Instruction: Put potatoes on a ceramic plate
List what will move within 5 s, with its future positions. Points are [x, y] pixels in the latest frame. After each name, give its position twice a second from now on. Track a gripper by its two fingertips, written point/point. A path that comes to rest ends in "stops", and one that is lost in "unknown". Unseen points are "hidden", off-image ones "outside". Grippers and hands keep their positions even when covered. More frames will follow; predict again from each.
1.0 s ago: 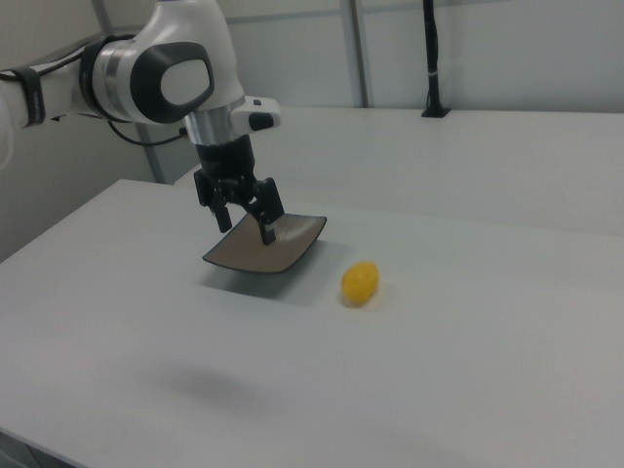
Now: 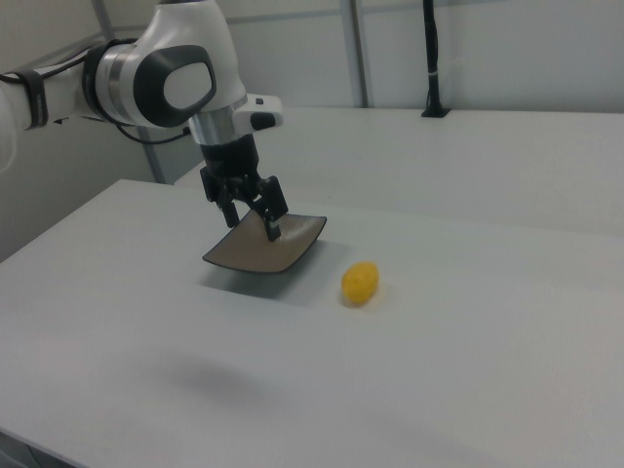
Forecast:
yellow potato: [360, 283] [360, 283] [360, 283] [360, 283] [360, 283] [360, 283] [360, 283] [360, 283] [357, 282] [356, 271] [347, 259]
gripper: [274, 237]/[237, 226] [306, 213]/[276, 196] [338, 219]/[307, 204] [368, 237]/[335, 229] [380, 245]/[347, 242] [384, 261]/[350, 260] [382, 266]/[349, 266] [383, 271]/[349, 271] [376, 274]/[349, 275] [375, 272]/[350, 273] [371, 242]/[347, 239]

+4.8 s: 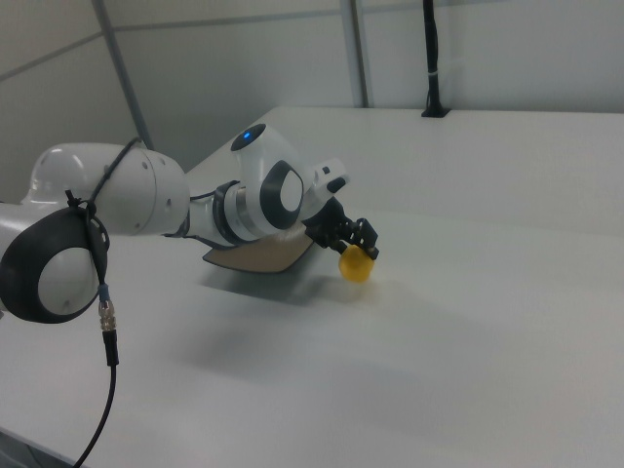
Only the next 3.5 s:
yellow potato: [357, 262] [330, 254] [302, 246] [281, 240] [278, 240] [274, 243] [270, 245] [267, 248]
gripper: [375, 256]/[351, 256] [352, 221]/[331, 211] [309, 226]/[296, 209] [300, 236]/[281, 214] [296, 241]/[277, 222] [277, 223]/[245, 216] [255, 227]/[214, 222] [243, 232]/[201, 223]

